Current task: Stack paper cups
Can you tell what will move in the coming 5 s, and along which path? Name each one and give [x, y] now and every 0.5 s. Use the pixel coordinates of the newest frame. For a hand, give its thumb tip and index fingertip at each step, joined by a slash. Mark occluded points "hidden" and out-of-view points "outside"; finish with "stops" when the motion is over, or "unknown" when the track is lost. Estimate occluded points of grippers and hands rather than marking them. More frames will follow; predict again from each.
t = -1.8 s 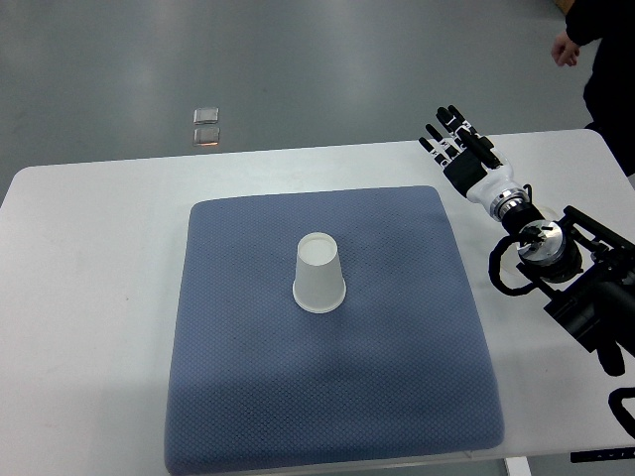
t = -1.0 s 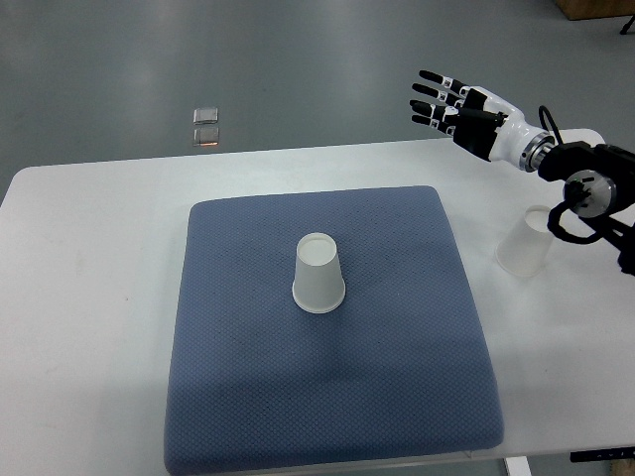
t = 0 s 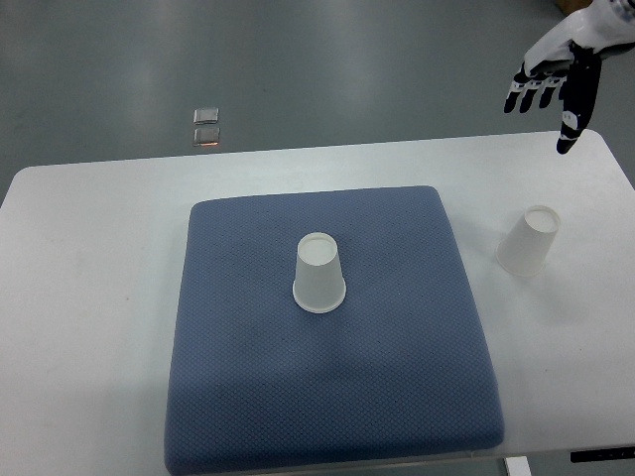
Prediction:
white paper cup: [528, 242] [528, 242] [528, 242] [526, 242] [525, 242] [525, 242] [525, 242] [521, 237] [507, 170] [491, 91] [408, 140]
five-fingered robot hand: [561, 152]/[507, 111] [589, 141]/[529, 97] [573, 200]/[535, 155] [560, 221]/[528, 177] [547, 242]/[521, 198] [546, 248]/[521, 206] [545, 255]/[521, 214] [538, 244]/[519, 208] [530, 174]/[502, 136] [522, 94]/[482, 54] [436, 142]/[397, 101]

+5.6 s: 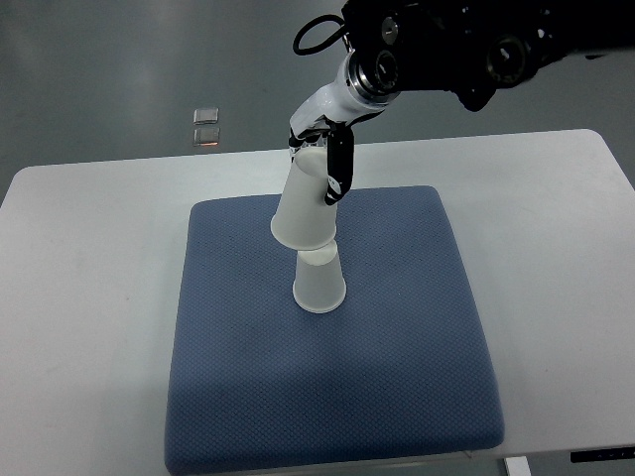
white paper cup: [307, 200] [316, 210] [324, 216] [328, 220] [328, 225] [324, 232] [316, 241] [310, 250] [310, 264] [310, 276] [310, 276]
five-fingered robot hand: [329, 202]/[293, 162] [339, 212]/[304, 171] [345, 219]/[312, 178] [349, 223]/[317, 182] [349, 228]/[318, 187] [345, 235]/[316, 195] [338, 245]/[311, 204] [329, 250]/[301, 209] [317, 241]/[286, 199] [309, 203]/[285, 159] [342, 77]/[348, 33]

